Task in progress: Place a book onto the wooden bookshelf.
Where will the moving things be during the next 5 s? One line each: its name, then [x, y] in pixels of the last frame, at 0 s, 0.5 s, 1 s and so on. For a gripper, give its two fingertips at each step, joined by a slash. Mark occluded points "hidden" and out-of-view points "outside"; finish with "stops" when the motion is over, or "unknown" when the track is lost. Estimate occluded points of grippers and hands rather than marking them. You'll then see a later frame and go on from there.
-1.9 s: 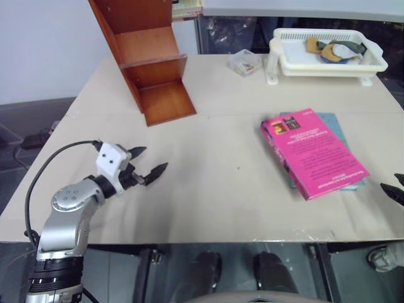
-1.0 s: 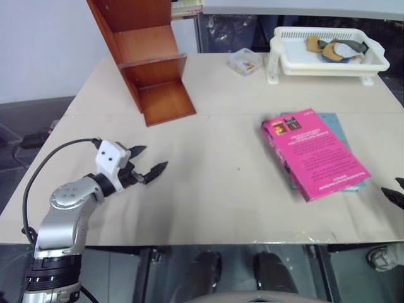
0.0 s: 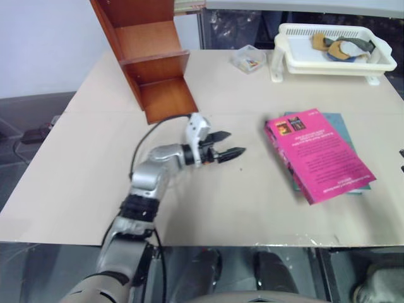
pink paperback book: [318, 153] [318, 153] [320, 154] [321, 154] [321, 154] [322, 153] [326, 142] [324, 146] [323, 148] stops
left gripper: [230, 134]/[246, 149] [280, 140]/[291, 138] [281, 144]/[291, 140] [281, 148]/[289, 140] [284, 150]/[290, 140] [284, 152]/[287, 145] [285, 143]/[289, 135] [280, 138]/[287, 135] [266, 136]/[276, 142] [251, 134]/[265, 150] [241, 136]/[254, 155]
right gripper: [400, 151]/[401, 167] [393, 175]/[393, 194] [391, 171]/[389, 191] [393, 164]/[388, 185] [402, 169]/[397, 185] [400, 169]/[394, 195] [395, 170]/[388, 197] [392, 160]/[383, 182] [390, 143]/[377, 156] [387, 127]/[371, 131] [356, 131]/[351, 126]

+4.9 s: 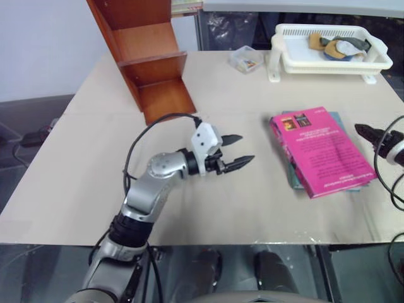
pink paperback book: [323, 150] [317, 151] [294, 155] [290, 157] [285, 158] [288, 158] [292, 159] [296, 159] [273, 122] [265, 58] [243, 14]
teal hardcover book: [321, 151] [319, 150] [300, 153] [295, 154] [290, 155] [292, 155] [294, 155] [295, 156] [295, 156] [295, 156] [293, 159]
left gripper: [242, 137]/[254, 156] [237, 134]/[251, 151] [233, 140]/[244, 160] [228, 139]/[240, 153] [223, 137]/[236, 147] [237, 143]/[247, 147] [250, 149]/[256, 147] [262, 155]/[266, 147] [243, 123]/[248, 116] [240, 64]/[250, 62] [219, 12]/[229, 10]
right gripper: [360, 129]/[355, 125] [341, 139]/[338, 130] [326, 147]/[321, 134] [342, 146]/[336, 137] [357, 145]/[352, 141] [365, 155]/[360, 158] [368, 165]/[363, 177] [372, 175]/[365, 196] [372, 168]/[366, 189] [374, 145]/[370, 166] [379, 115]/[379, 136]

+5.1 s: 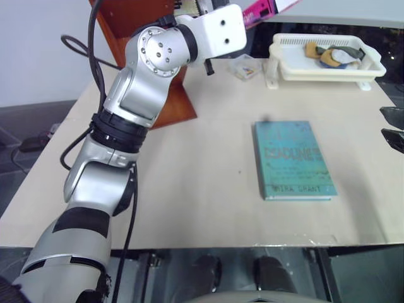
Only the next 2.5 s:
pink paperback book: [237, 6] [203, 23] [166, 47] [155, 61] [157, 63] [162, 67]
teal hardcover book: [293, 160] [290, 159] [285, 158] [283, 158] stops
left gripper: [213, 3]/[222, 0] [193, 21]/[196, 11] [161, 44]/[161, 32] [148, 57]/[148, 43] [147, 58]/[143, 35] [141, 68]/[136, 44]
right gripper: [379, 109]/[381, 130] [376, 107]/[378, 127] [369, 103]/[370, 122] [350, 96]/[353, 115] [351, 102]/[353, 120] [352, 107]/[353, 125]

